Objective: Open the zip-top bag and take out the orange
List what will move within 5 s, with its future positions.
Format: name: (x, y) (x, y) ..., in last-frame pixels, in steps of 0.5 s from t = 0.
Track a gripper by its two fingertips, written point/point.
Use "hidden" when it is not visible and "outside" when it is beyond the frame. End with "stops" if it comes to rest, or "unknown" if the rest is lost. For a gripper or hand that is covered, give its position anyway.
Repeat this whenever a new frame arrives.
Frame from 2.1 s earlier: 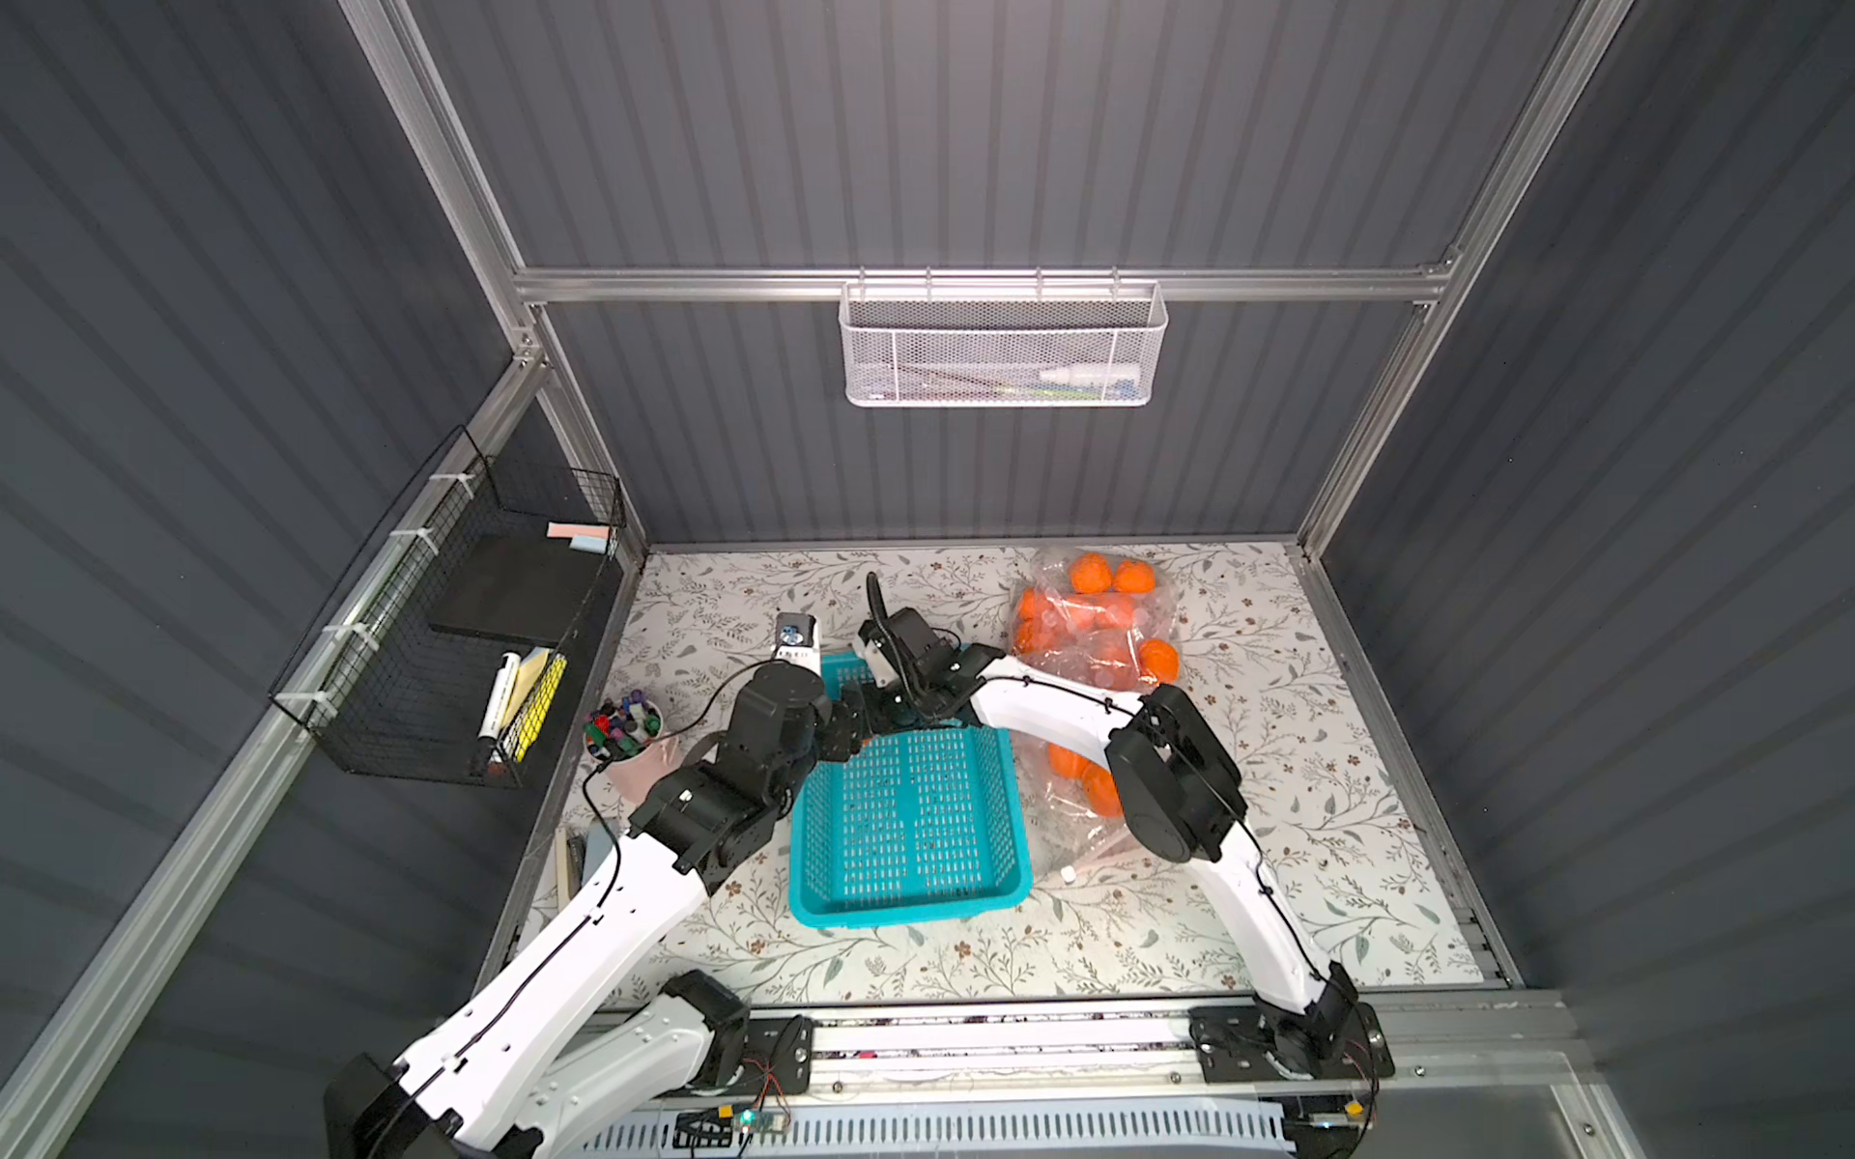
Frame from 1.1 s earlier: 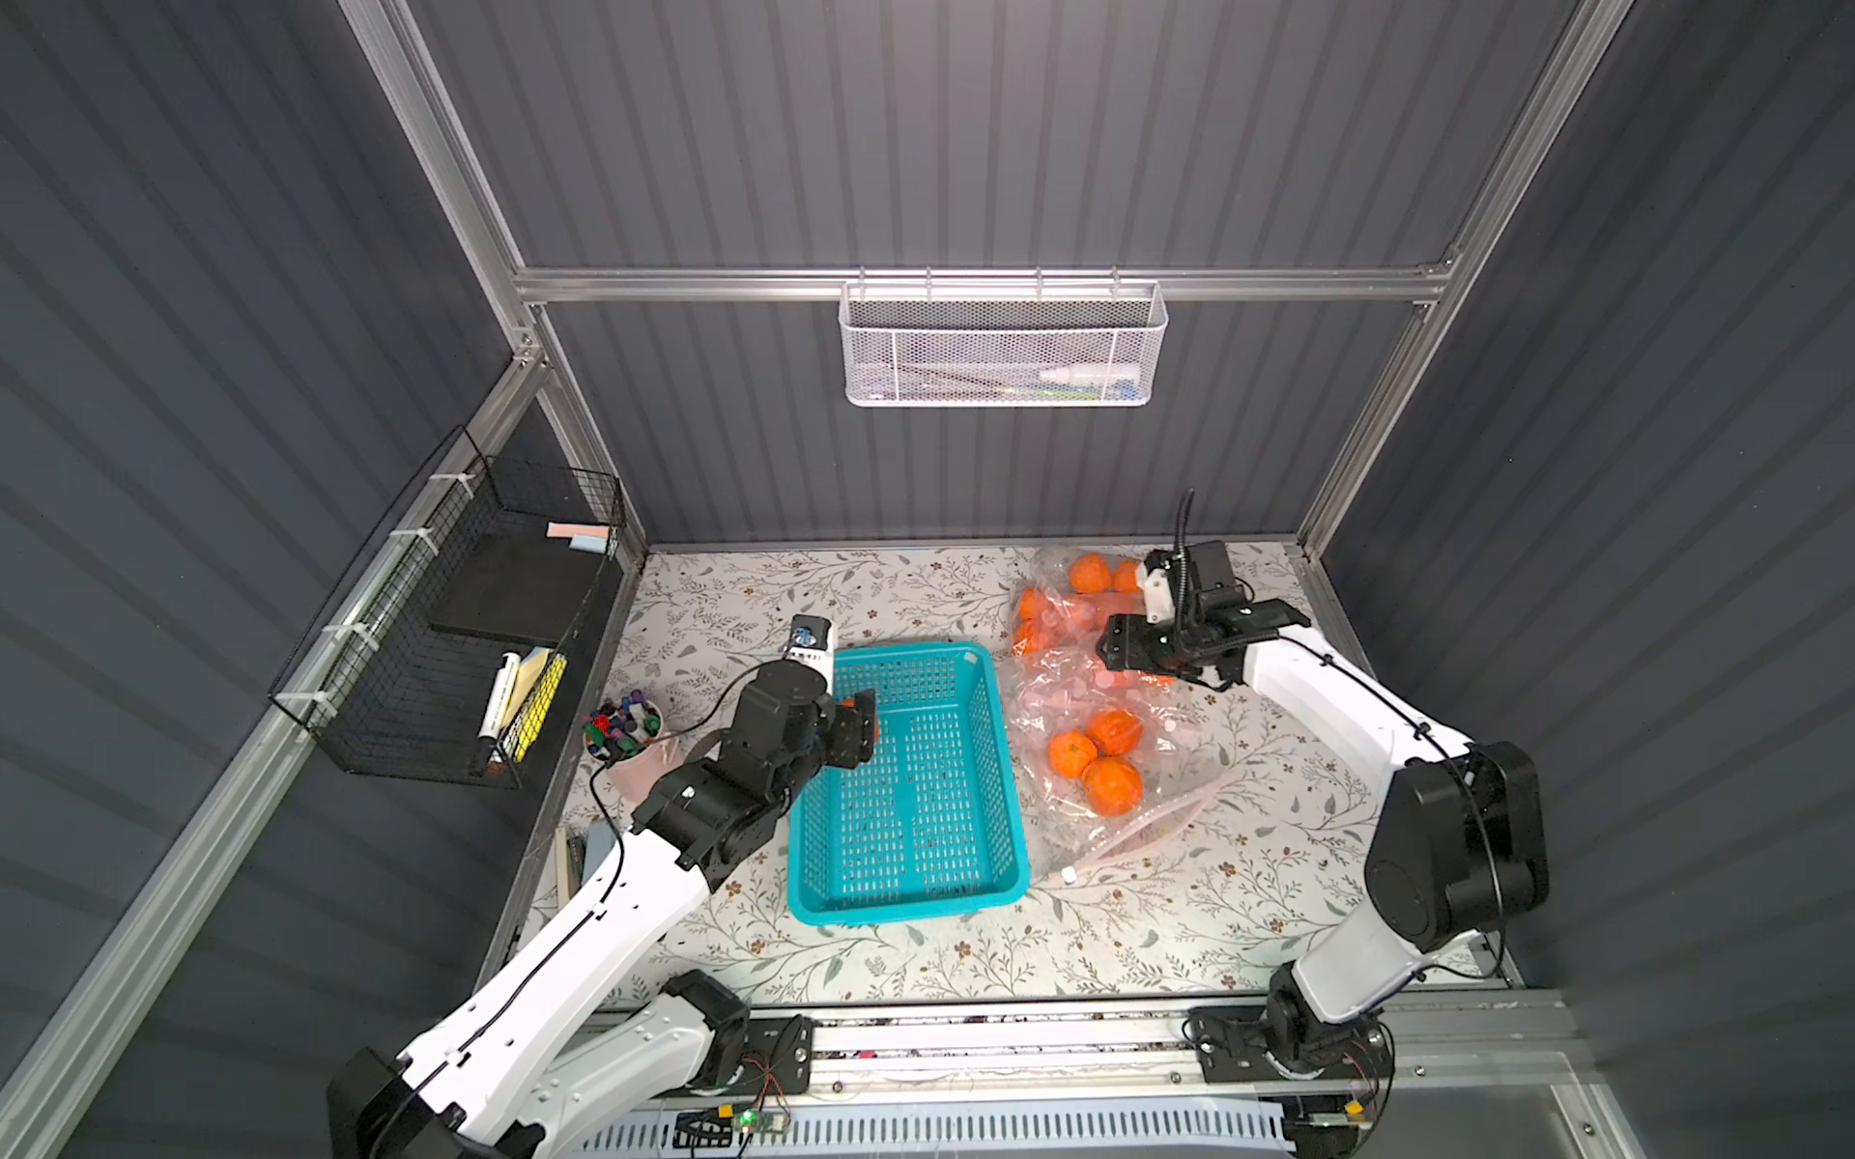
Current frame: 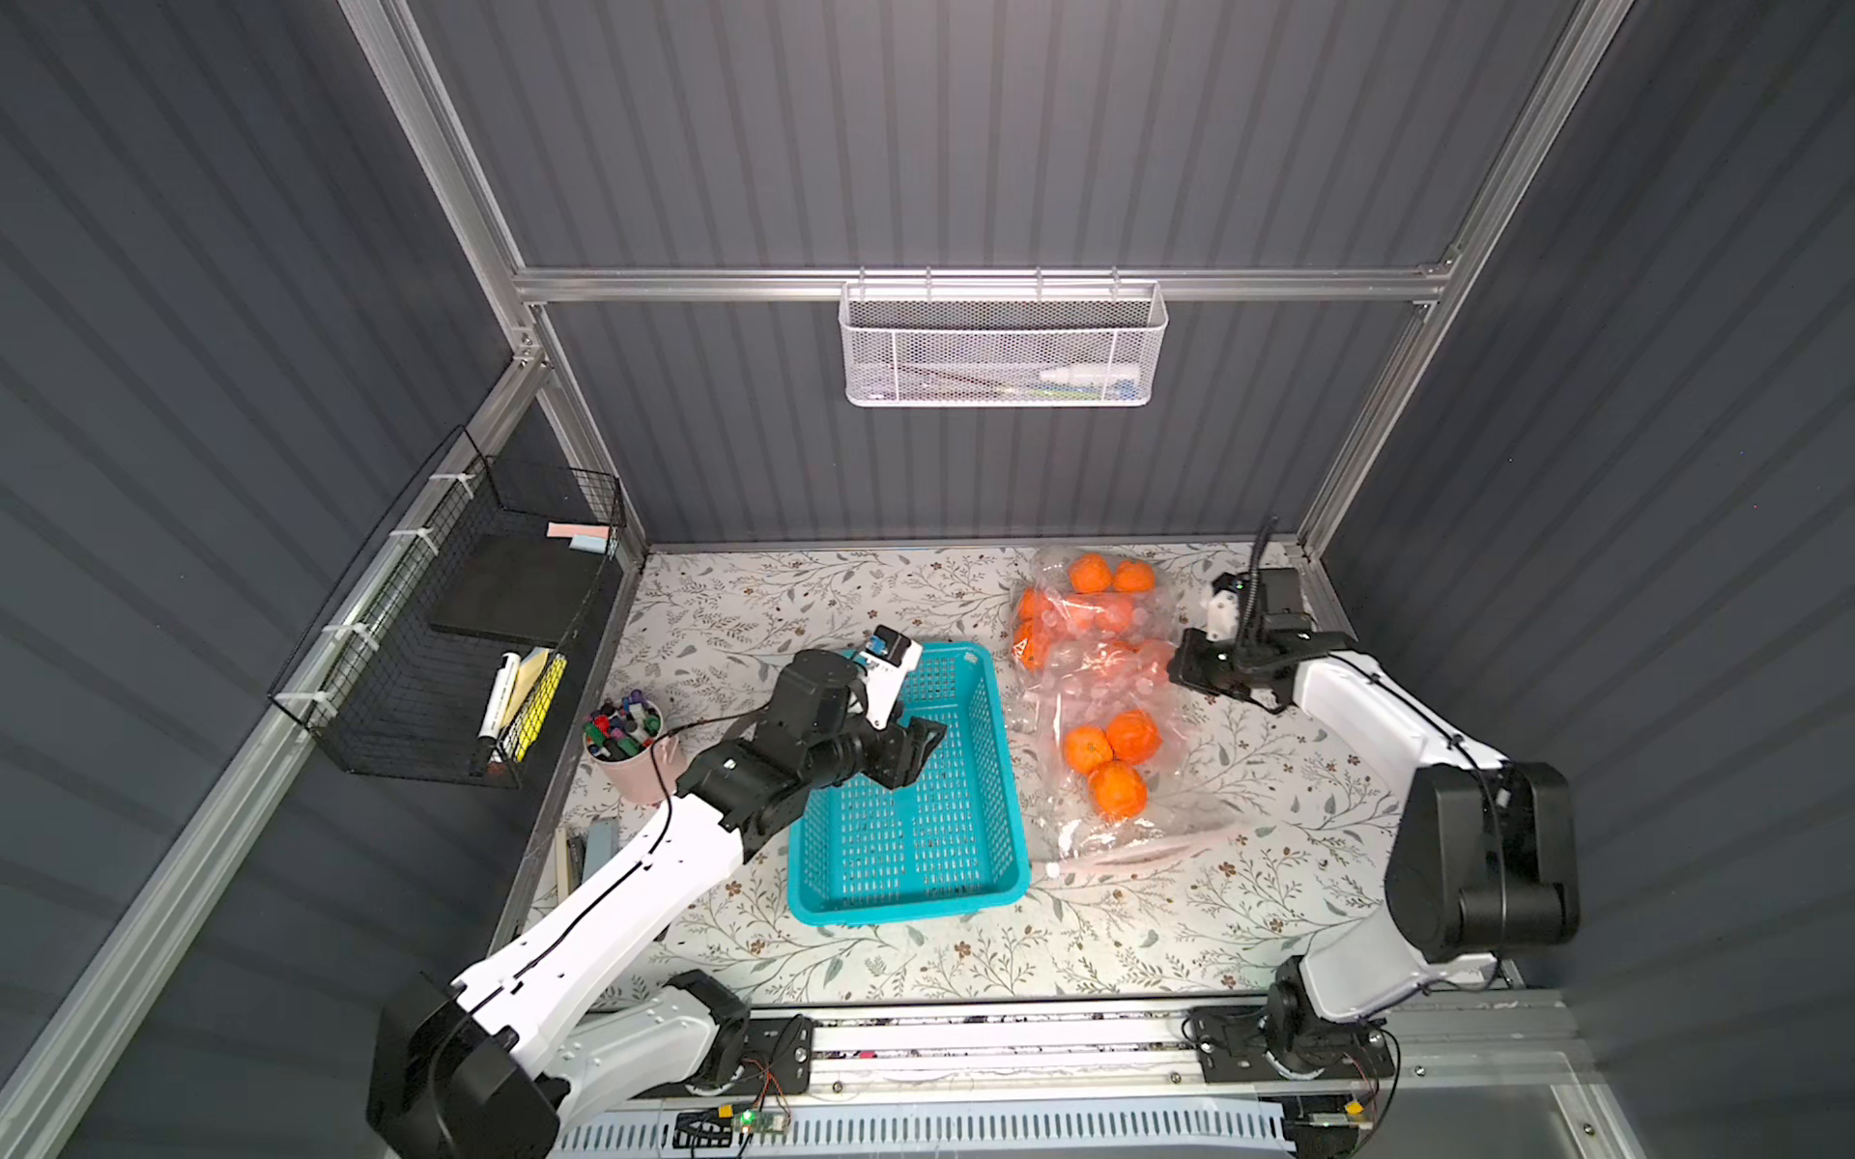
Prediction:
clear zip-top bag: (1119, 777) (1150, 764) (1172, 762) (1181, 762) (1188, 759) (1196, 752) (1192, 750) (1189, 748) (1178, 750) stops
orange: (1087, 750) (1104, 763) (1120, 769) (1127, 774) (1132, 770) (1137, 763) (1131, 759) (1126, 754) (1077, 734) (1017, 710) hidden
orange: (1119, 791) (1174, 767) (1200, 763) (1206, 765) (1205, 764) (1202, 761) stops
robot's left gripper: (911, 717)/(949, 735) (1054, 813)/(1075, 840) (1101, 823)/(1108, 832) (1094, 820)/(1100, 828) (1110, 794)/(1127, 814) (1103, 766)/(1145, 811) (1096, 738)/(1145, 782) (1117, 747)/(1148, 775) (1096, 771)/(1125, 802) (985, 708)/(1023, 733) (887, 718)/(928, 733)
robot's right gripper: (1174, 668)/(1175, 668) (1270, 746)/(1270, 746) (1298, 765)/(1298, 765) (1300, 764)/(1300, 764) (1297, 763)/(1297, 764) (1291, 763)/(1291, 764) stops

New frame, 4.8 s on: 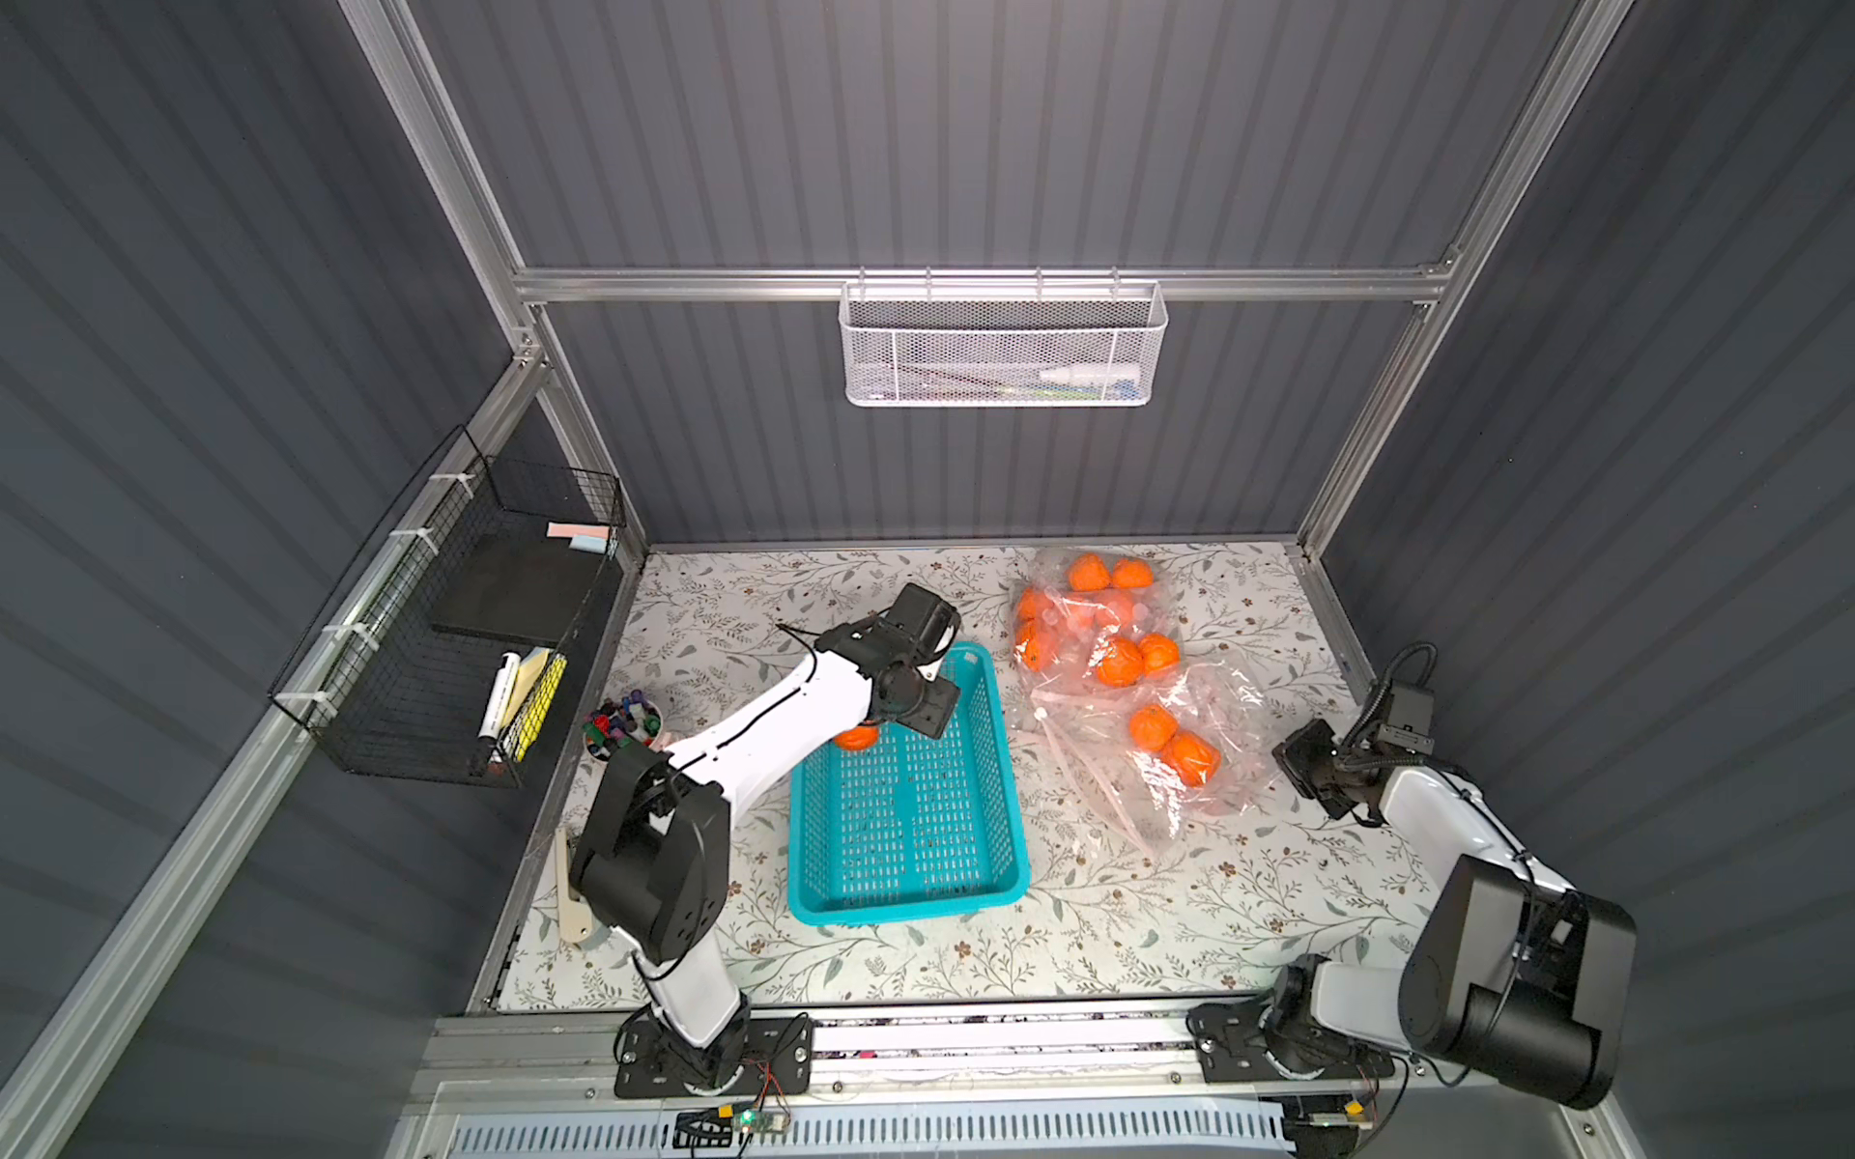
orange: (1188, 759) (1188, 759) (1188, 759) (1188, 759) (1188, 759) (1188, 759) (1188, 759) (1182, 763) (1149, 770) (1142, 771) (1133, 773)
robot's left gripper: (901, 701)/(943, 716) (882, 712)/(925, 729) (875, 700)/(929, 722) (1049, 733)/(1075, 754) (1079, 795)/(1087, 802) (1095, 782)/(1110, 796) (1096, 794)/(1111, 807) (1092, 787)/(1121, 813) (1094, 776)/(1133, 811) (1099, 767)/(1138, 804) (1102, 763)/(1140, 804)
robot's right gripper: (1280, 760)/(1280, 760) (1278, 758)/(1278, 758) (1277, 759)/(1278, 759) (1278, 759)/(1278, 759) (1277, 759)/(1278, 759) (1277, 759)/(1278, 760) (1302, 721)/(1320, 741) (1213, 739)/(1219, 744) (1159, 756)/(1166, 761) (1154, 744)/(1159, 747) (1128, 760)/(1130, 761)

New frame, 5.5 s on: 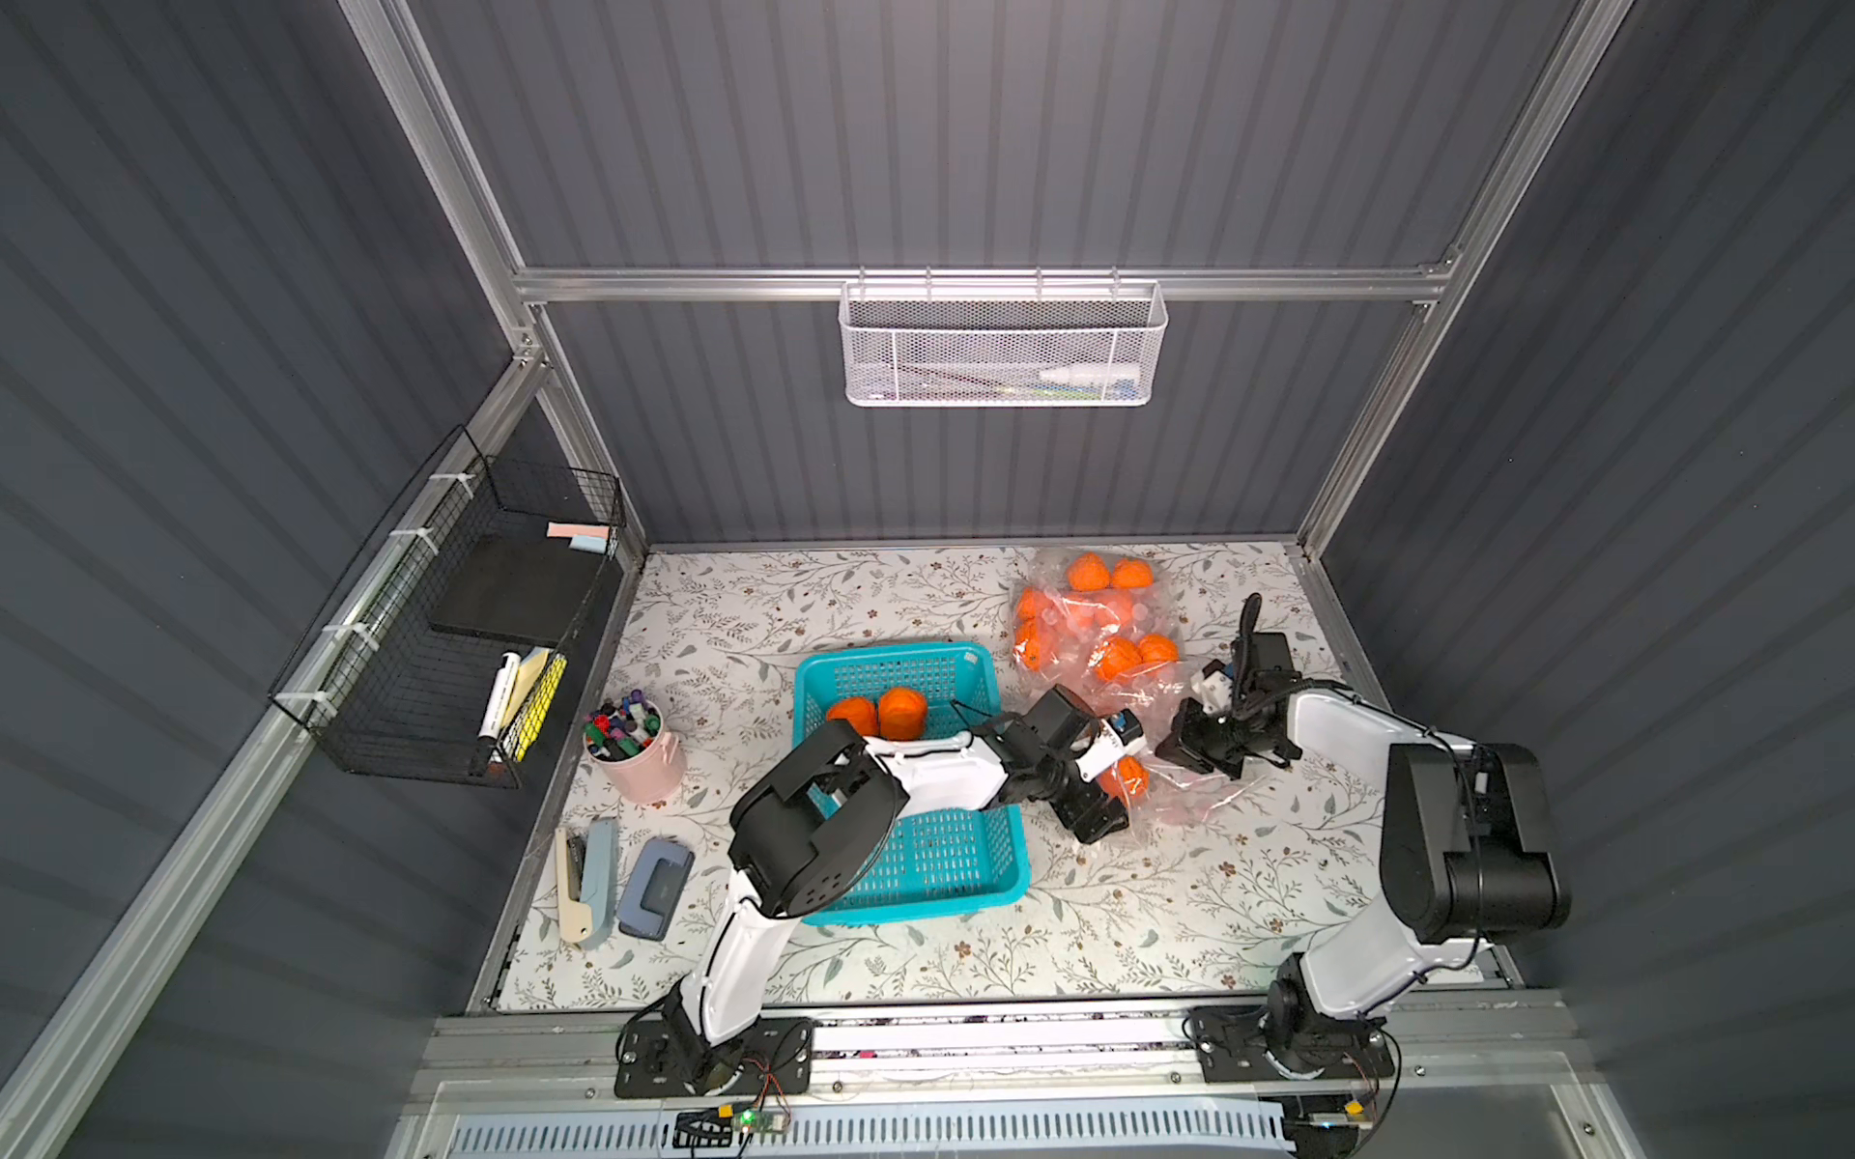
robot's right gripper: (1156, 752)/(1158, 753) (1176, 720)/(1206, 736) (1194, 702)/(1247, 720) (1209, 716)/(1210, 716) (1259, 688)/(1259, 688) (1277, 680)/(1286, 683) (1248, 707)/(1257, 711) (1173, 761)/(1175, 762) (1133, 776)/(1135, 777) (1114, 772)/(1116, 773) (1114, 778)/(1116, 779)

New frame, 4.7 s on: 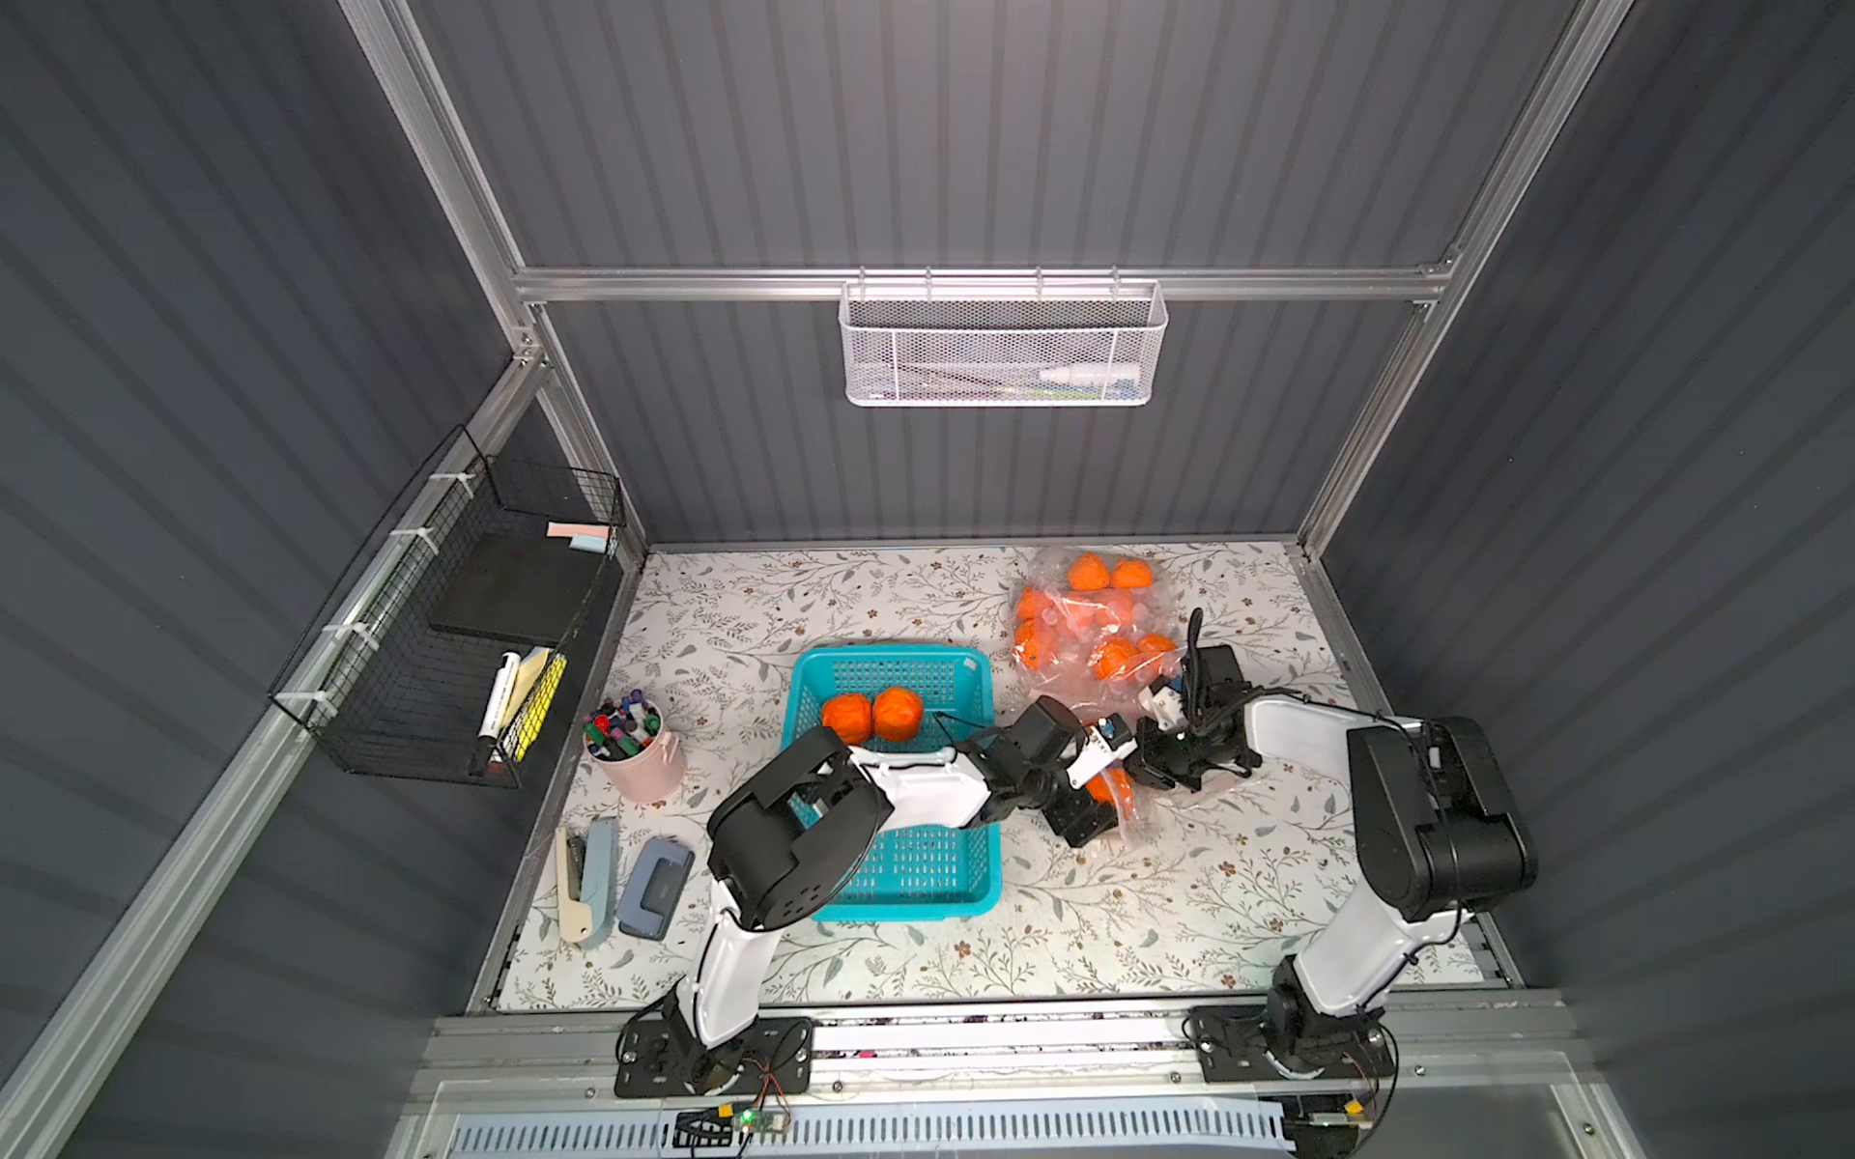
orange: (1107, 788) (1096, 797) hidden hidden hidden (954, 704) (948, 716) stops
robot's left gripper: (1084, 771)/(1120, 817) (1095, 777)/(1119, 810) (1062, 780)/(1089, 813) (962, 663)/(1001, 683) (937, 663)/(967, 689) (951, 678)/(977, 714) (943, 689)/(969, 734) (986, 632)/(1018, 673) (1069, 785)/(1086, 810) (1068, 775)/(1084, 794) (1051, 770)/(1082, 804)
robot's right gripper: (1113, 773)/(1115, 774) (1121, 779)/(1121, 779) (1137, 776)/(1137, 776) (1138, 776)/(1138, 776) (1138, 775)/(1138, 775) (1138, 775)/(1138, 776) (1138, 776)/(1138, 776) (1142, 759)/(1146, 761) (1136, 743)/(1140, 745) (1133, 744)/(1137, 746) (1120, 721)/(1125, 723)

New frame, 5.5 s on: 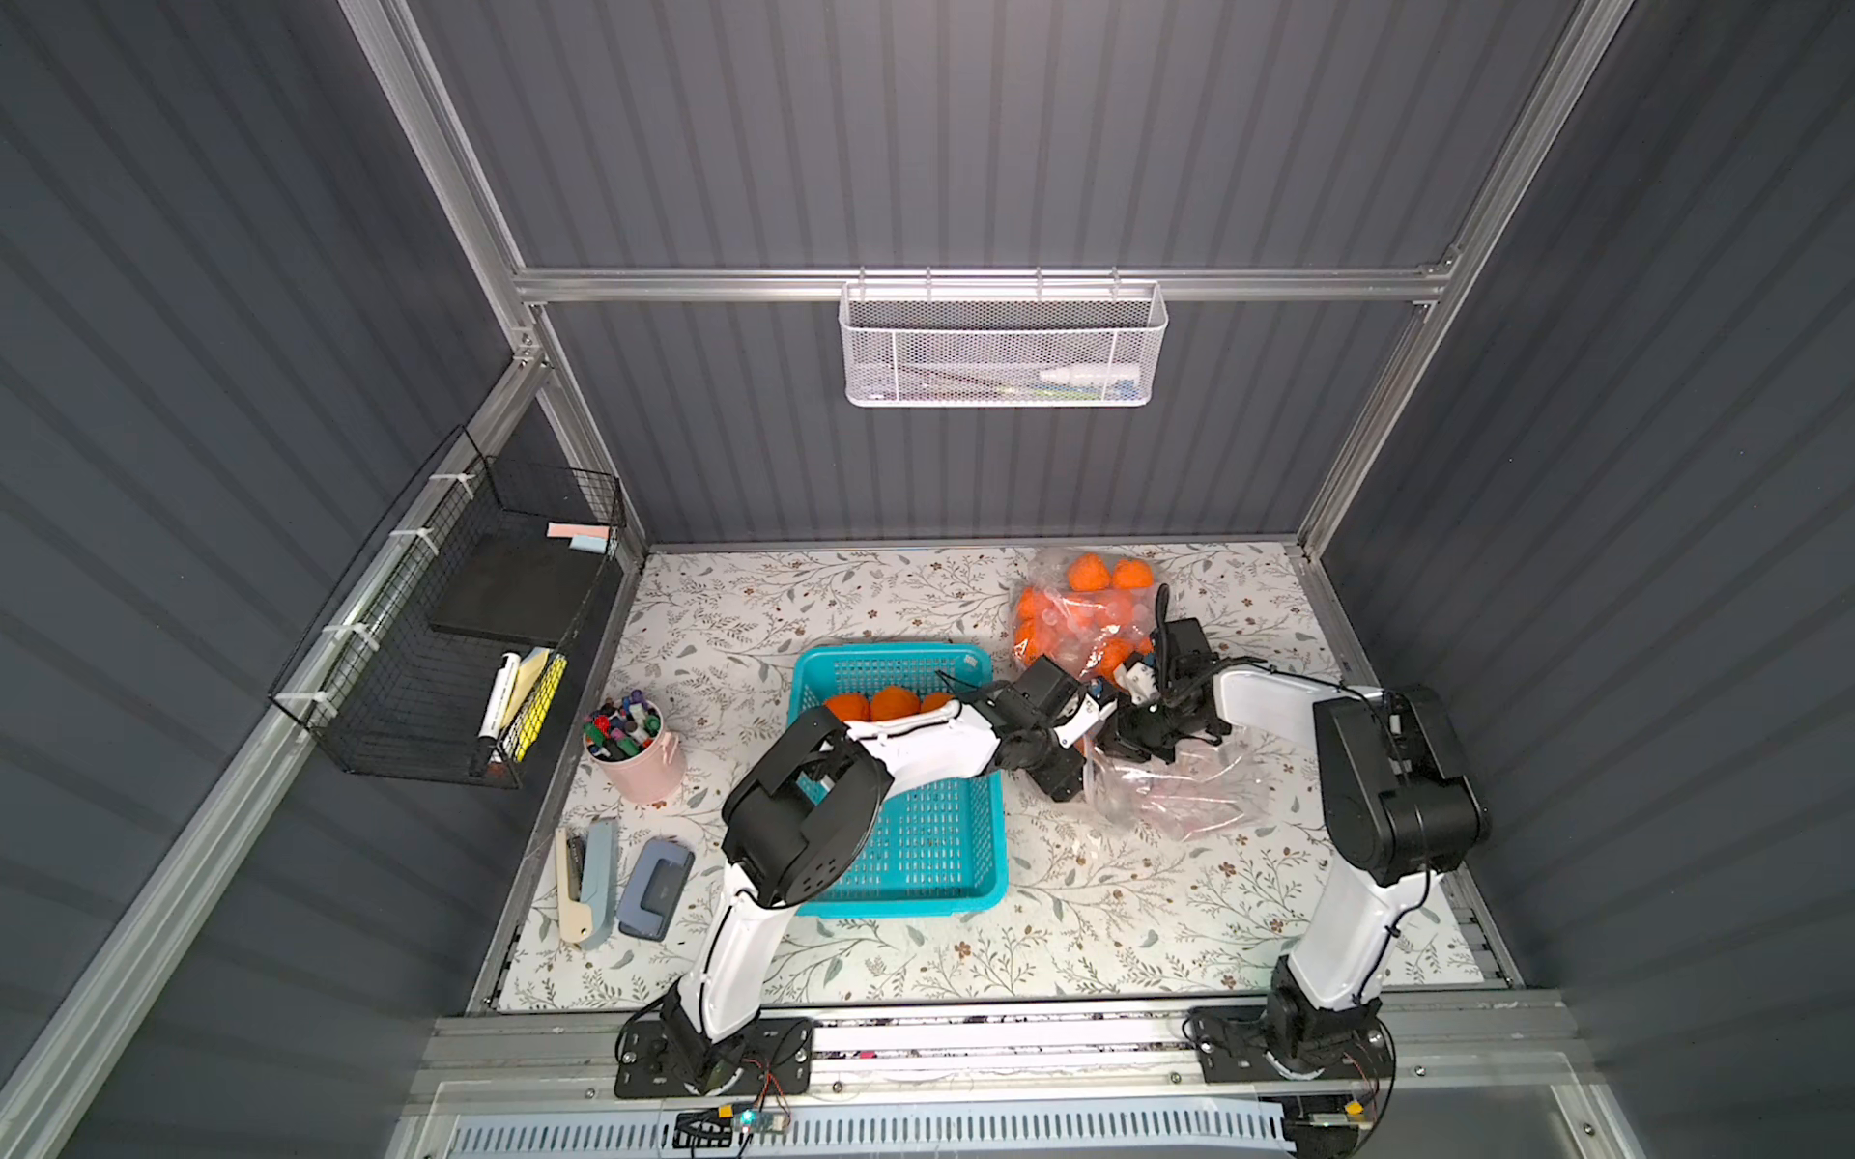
clear zip-top bag: (1154, 785) (1159, 789) (1157, 791) (1148, 791) (1148, 791) (1148, 791) (1148, 791) (1148, 790) (1148, 785) (1172, 775) (1221, 729)
robot's left gripper: (1057, 744)/(1094, 782) (1064, 753)/(1090, 781) (1065, 736)/(1091, 764) (993, 690)/(1028, 714) (860, 765)/(898, 774) (833, 745)/(871, 751) (818, 745)/(867, 755) (829, 713)/(888, 722) (885, 703)/(944, 716) (892, 709)/(949, 724) (895, 715)/(951, 731)
robot's right gripper: (1088, 749)/(1091, 751) (1105, 752)/(1106, 752) (1125, 752)/(1125, 752) (1129, 753)/(1129, 753) (1129, 754)/(1129, 755) (1129, 755)/(1129, 755) (1128, 755)/(1128, 755) (1128, 754)/(1129, 754) (1186, 705)/(1244, 720) (1211, 739)/(1220, 740) (1311, 614)/(1316, 615)

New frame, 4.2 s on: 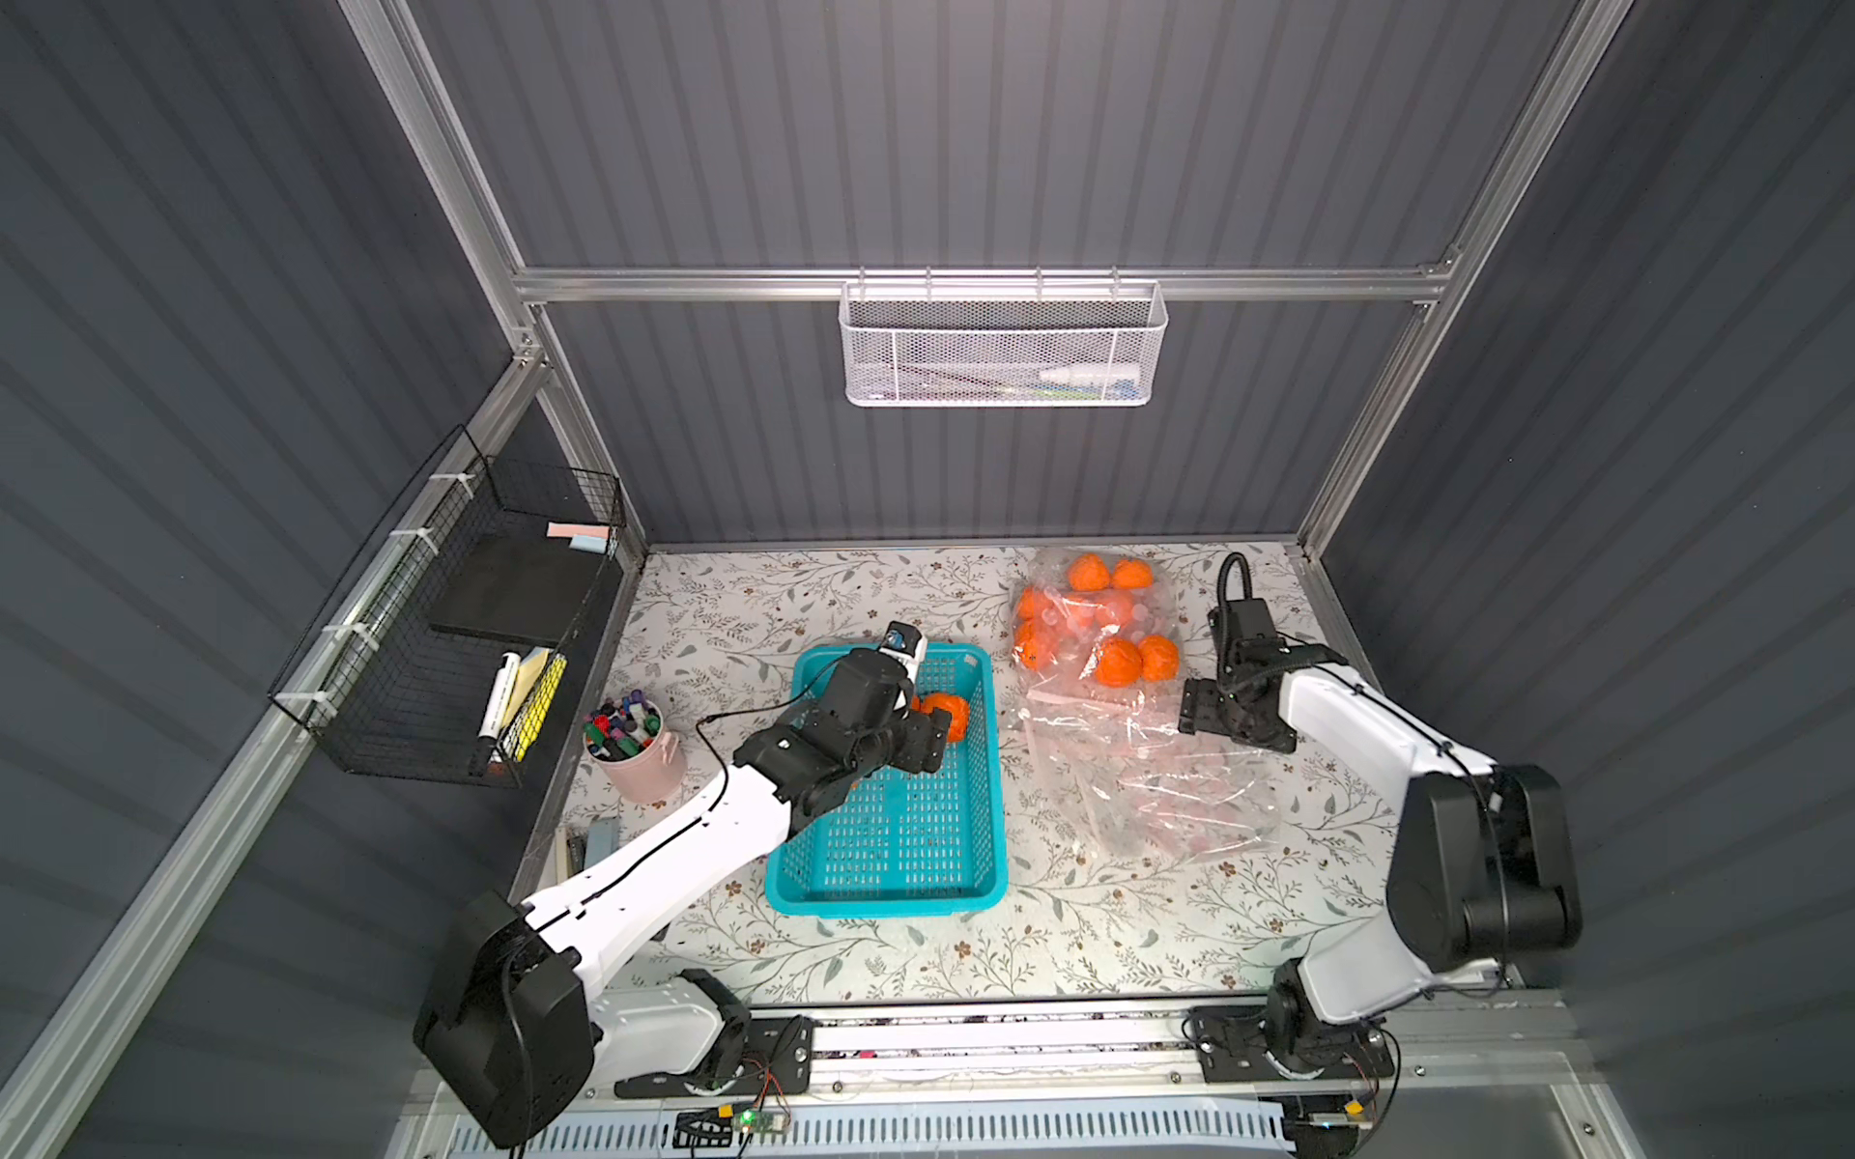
clear zip-top bag: (1148, 785) (1188, 768) (1243, 703) (1298, 637) (1294, 629) (1290, 620) (1287, 614) (1287, 607) (1290, 603) stops
robot's right gripper: (1193, 722)/(1258, 733) (1241, 710)/(1242, 710) (1285, 581)/(1323, 593) (1169, 725)/(1193, 738) (1180, 751)/(1199, 771) (1182, 693)/(1195, 714) (1170, 701)/(1183, 726) (1167, 712)/(1177, 736) (1160, 700)/(1165, 718) (1159, 678)/(1160, 694) (1151, 697)/(1152, 707)

